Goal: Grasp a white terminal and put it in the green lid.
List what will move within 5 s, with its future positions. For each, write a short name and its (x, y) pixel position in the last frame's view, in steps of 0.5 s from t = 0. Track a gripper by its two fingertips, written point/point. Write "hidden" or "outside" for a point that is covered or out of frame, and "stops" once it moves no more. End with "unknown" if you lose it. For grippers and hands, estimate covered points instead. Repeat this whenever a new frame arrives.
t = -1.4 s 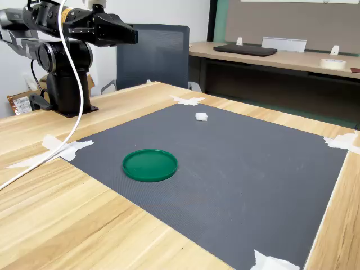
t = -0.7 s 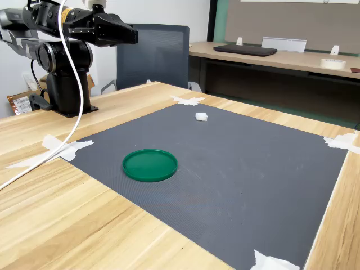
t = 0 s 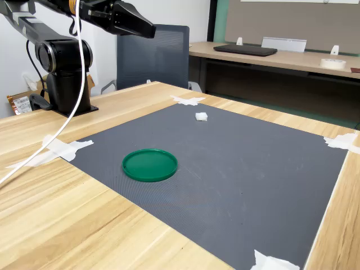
gripper: (154, 36)/(154, 36) (167, 44)/(167, 44) (162, 69)/(162, 69) (170, 69)/(170, 69) (173, 69)/(176, 71) (172, 79)/(185, 82) (190, 84)/(206, 86) (191, 96)/(209, 102) (191, 104)/(211, 110) (195, 110)/(214, 116) (195, 110)/(214, 116)

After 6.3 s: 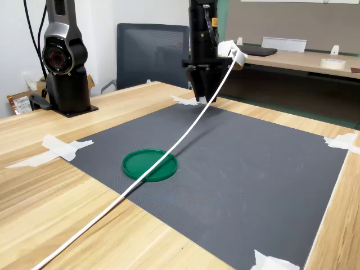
white terminal block: (204, 100) (190, 110) (159, 124) (143, 133) (144, 142) (147, 151) (148, 157) stops
gripper: (203, 99)/(212, 101) (195, 105)/(205, 108) (158, 123)/(163, 128) (144, 126)/(146, 134) (140, 144)/(142, 154) (145, 144)/(148, 158) (154, 143)/(157, 158) (190, 94)/(189, 95) outside outside (133, 36)/(133, 36)

